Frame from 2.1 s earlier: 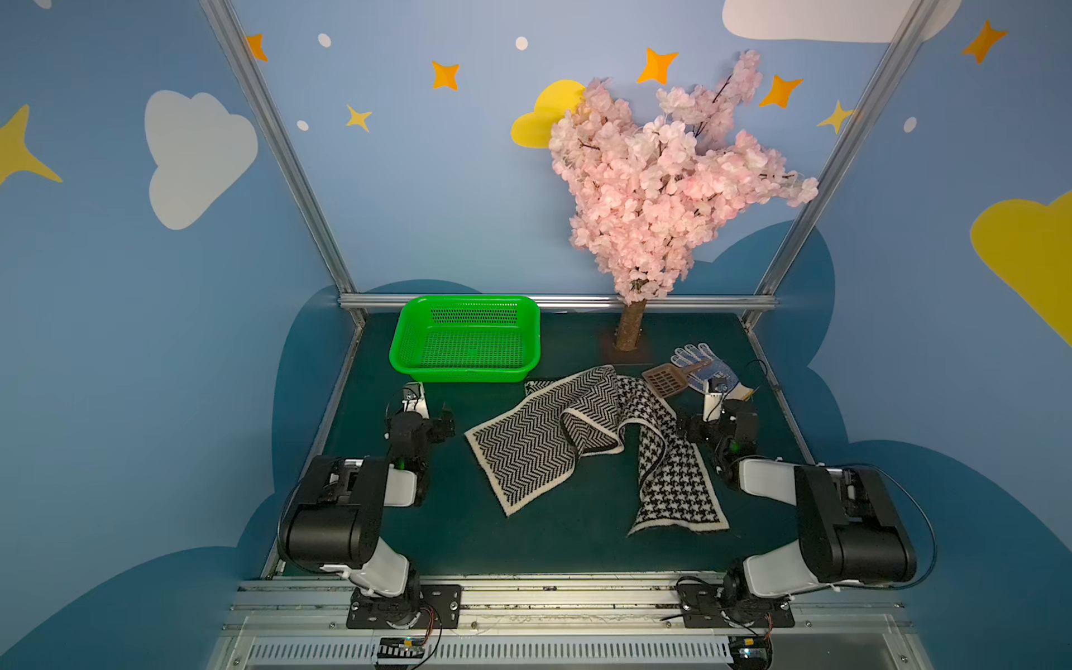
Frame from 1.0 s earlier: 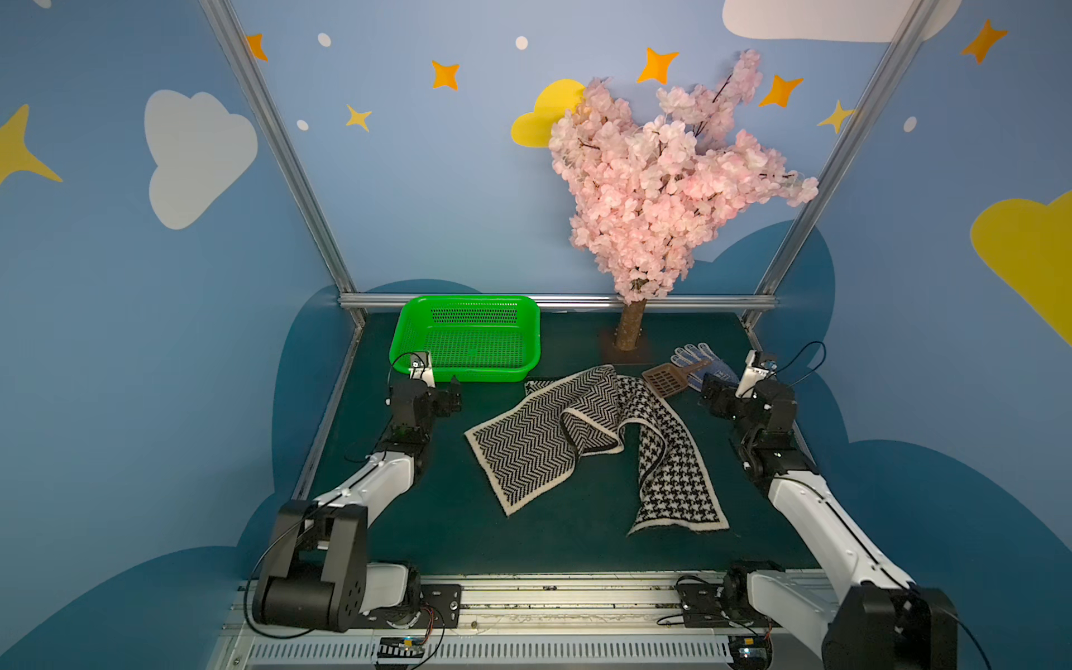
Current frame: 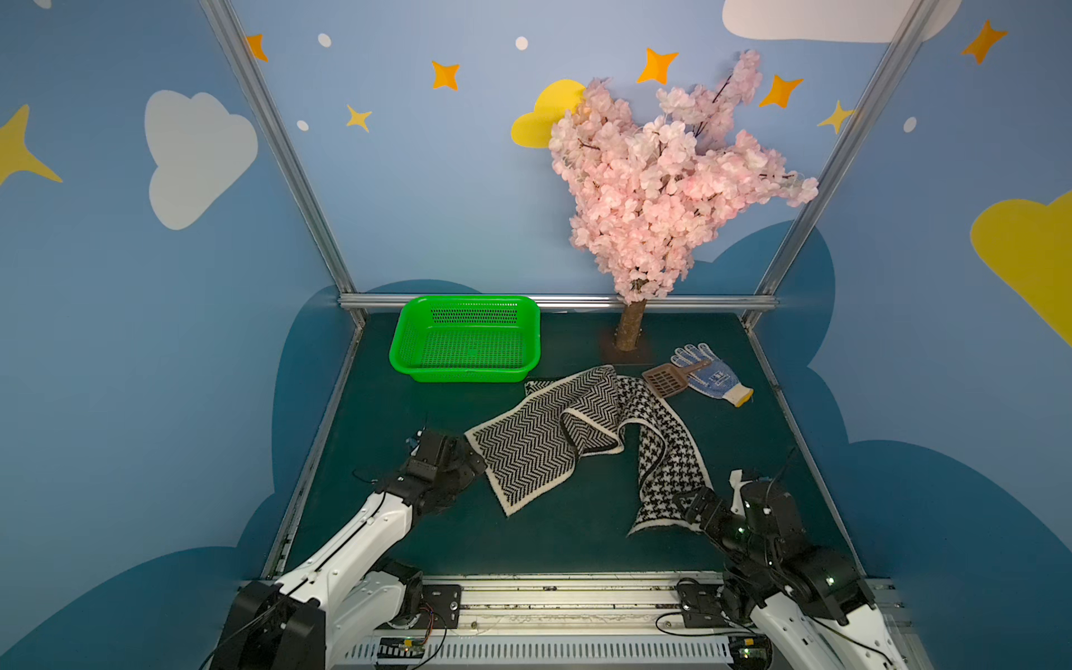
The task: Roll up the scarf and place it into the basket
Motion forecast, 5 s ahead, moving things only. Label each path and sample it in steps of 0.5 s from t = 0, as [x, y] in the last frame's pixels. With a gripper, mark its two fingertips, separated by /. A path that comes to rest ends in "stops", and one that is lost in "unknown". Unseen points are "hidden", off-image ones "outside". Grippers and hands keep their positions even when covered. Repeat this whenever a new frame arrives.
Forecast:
left gripper: [482, 471]/[471, 451] [489, 462]/[478, 441] [495, 457]/[483, 439] [497, 456]/[486, 440] [493, 458]/[489, 450] [498, 464]/[494, 457] [481, 456]/[477, 449] [414, 412]/[410, 404] [375, 415]/[372, 407] [357, 418]/[354, 409] [411, 421]/[407, 408]
right gripper: [687, 518]/[697, 491] [657, 526]/[670, 498] [646, 520]/[660, 495] [656, 520]/[665, 502] [679, 508]/[684, 498] [705, 487]/[708, 477] [732, 464]/[735, 454] [802, 422]/[804, 413] [851, 392]/[852, 382] [869, 356]/[870, 347] [827, 323]/[831, 314]

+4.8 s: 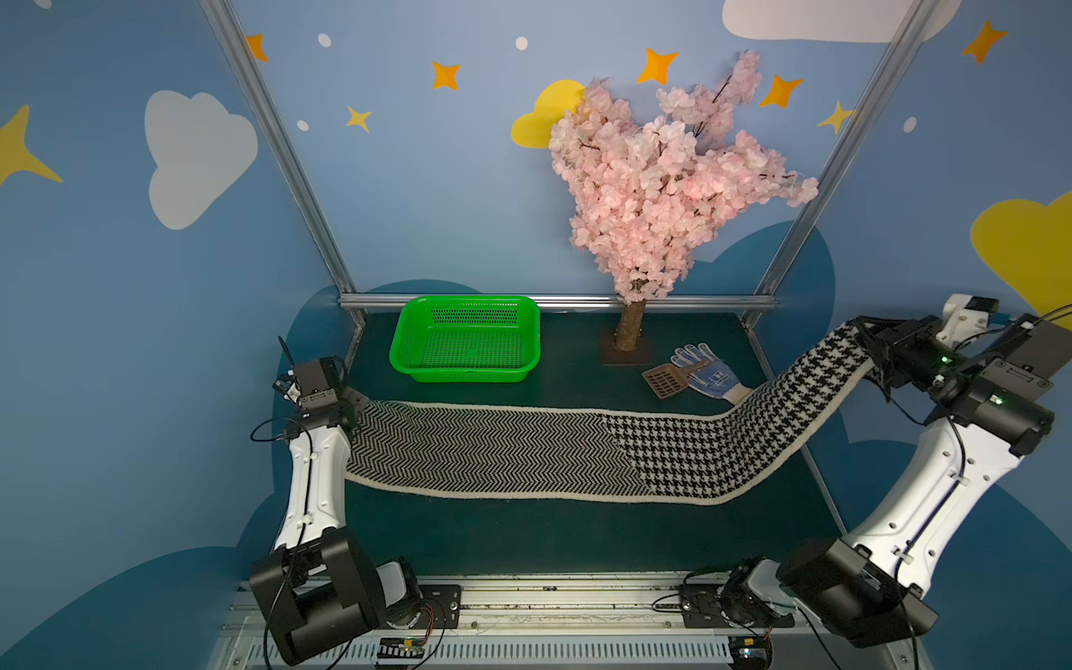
black and white patterned scarf: [610, 449] [584, 448] [563, 446] [560, 447] [571, 453] [579, 454] [588, 458] [611, 470] [603, 463] [598, 459] [602, 453]
left gripper: [360, 414]/[357, 405] [487, 432]/[483, 413] [601, 440]/[598, 416] [682, 441]/[678, 417] [742, 449]/[737, 425] [750, 453]/[749, 428] [748, 487]/[754, 464] [750, 459]/[754, 435] [687, 410]/[688, 385] [617, 400]/[617, 372] [586, 418]/[585, 389]
right gripper: [851, 328]/[854, 320] [792, 315]/[796, 306] [742, 309]/[745, 301] [731, 301]/[734, 292] [762, 270]/[765, 262] [796, 231]/[799, 222] [778, 219]/[781, 210] [723, 245]/[727, 237] [696, 263]/[699, 255] [685, 275]/[688, 267] [704, 279]/[707, 269]

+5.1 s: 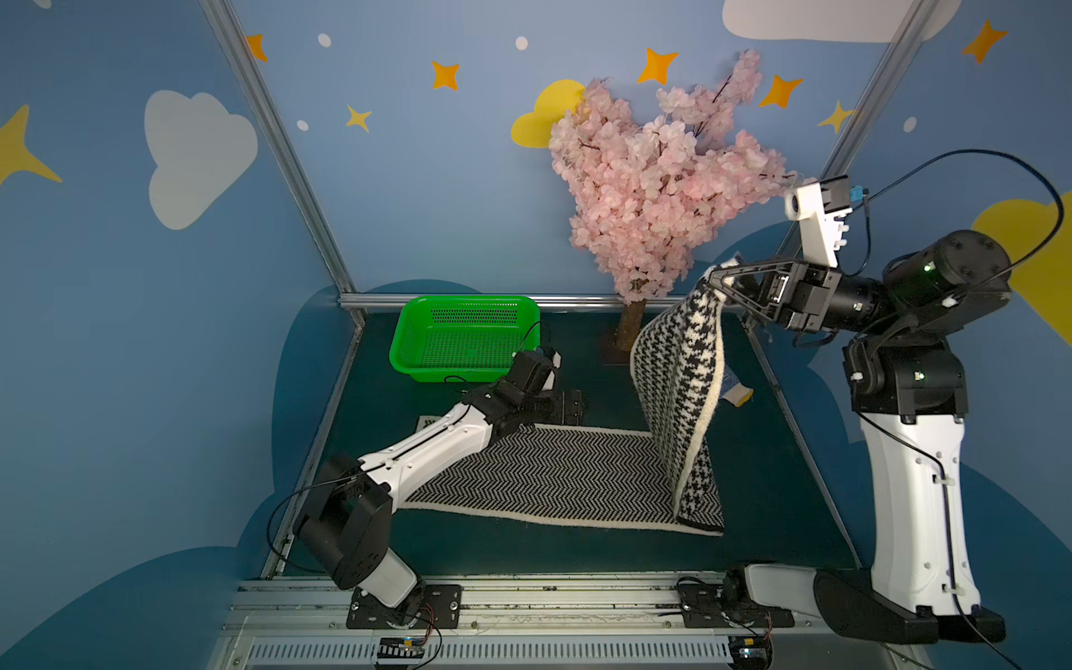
black and white patterned scarf: [603, 452] [595, 456] [587, 462] [578, 465] [570, 468] stops
left gripper: [583, 420]/[581, 392] [561, 417]/[559, 387] [547, 419]/[544, 390] [524, 426]/[520, 397] [501, 434]/[495, 405] [477, 442]/[471, 412] [457, 450]/[450, 418] [448, 446]/[440, 413] [440, 441]/[431, 407] stops
right gripper: [707, 280]/[710, 270] [677, 281]/[680, 271] [699, 274]/[702, 265] [633, 319]/[635, 311] [562, 368]/[561, 360] [491, 417]/[487, 409] [463, 434]/[459, 426] [475, 434]/[472, 426] [491, 432]/[487, 424] [522, 435]/[518, 426] [508, 440]/[505, 432]

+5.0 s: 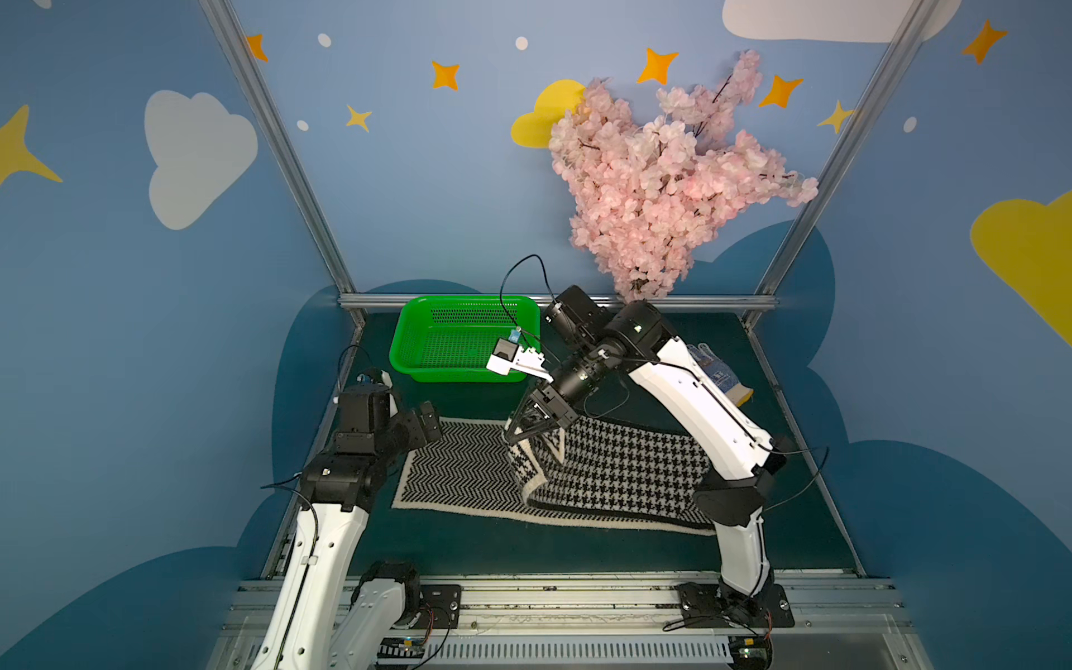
right gripper: [507, 441]/[504, 432] [558, 427]/[553, 419] [543, 437]/[539, 429] [587, 432]/[584, 423] [559, 427]/[555, 419] [511, 424]/[508, 415] [476, 439]/[472, 430] [458, 452]/[453, 445] [442, 446]/[439, 437] [439, 440]/[435, 423] [530, 391]/[529, 368]

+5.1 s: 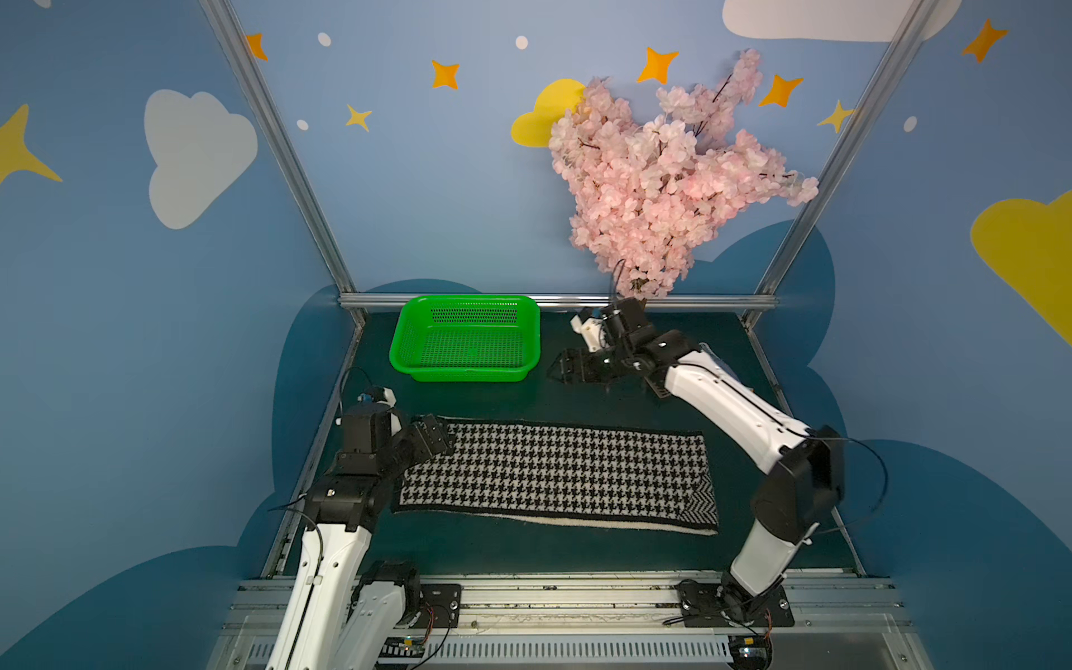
black and white patterned scarf: [558, 474] [558, 474] [558, 474] [558, 474] [558, 472] [594, 458] [618, 449] [590, 457] [566, 461] [544, 462] [541, 462]
left gripper: [451, 449]/[440, 417] [506, 445]/[501, 414] [524, 443]/[519, 412] [524, 444]/[519, 413] [521, 446]/[516, 415] [537, 446]/[533, 417] [542, 447]/[538, 418] [505, 445]/[498, 415] [491, 451]/[482, 422] [491, 462]/[482, 435] [479, 469]/[472, 447]
right gripper: [553, 379]/[553, 355] [655, 443]/[659, 418] [686, 460]/[689, 436] [695, 464]/[697, 445] [699, 466]/[700, 457] [690, 428]/[692, 419] [668, 401]/[669, 392] [593, 420]/[591, 411] [548, 423]/[545, 415] [524, 417]/[521, 409] [516, 414]/[513, 405]

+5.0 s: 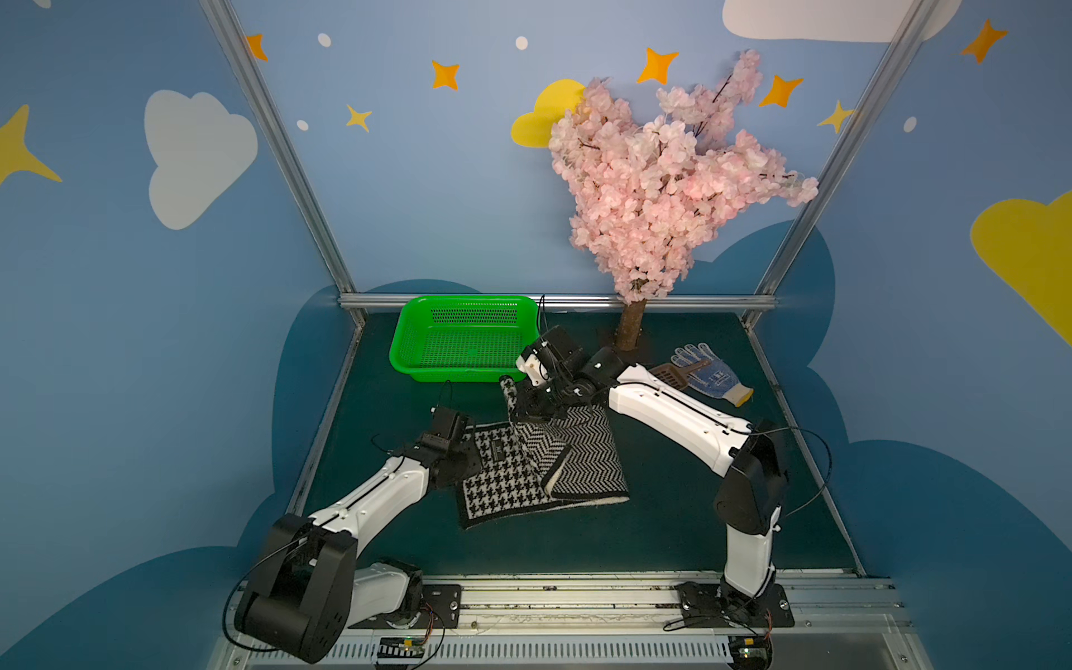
left gripper: [479, 469]/[472, 447] [481, 466]/[476, 451] [488, 461]/[482, 446] [483, 465]/[477, 448] [474, 469]/[466, 447] [469, 477]/[459, 456] [490, 465]/[481, 447] [508, 445]/[502, 436] [537, 418]/[534, 411] [562, 410]/[559, 399] [566, 424]/[565, 399]
right gripper: [516, 414]/[513, 405] [499, 422]/[496, 414] [492, 423]/[488, 415] [480, 429]/[477, 420] [473, 436]/[472, 422] [501, 418]/[503, 398] [571, 423]/[576, 406] [586, 456]/[587, 448] [578, 507]/[576, 498] [567, 531]/[561, 518] [585, 539]/[569, 511]

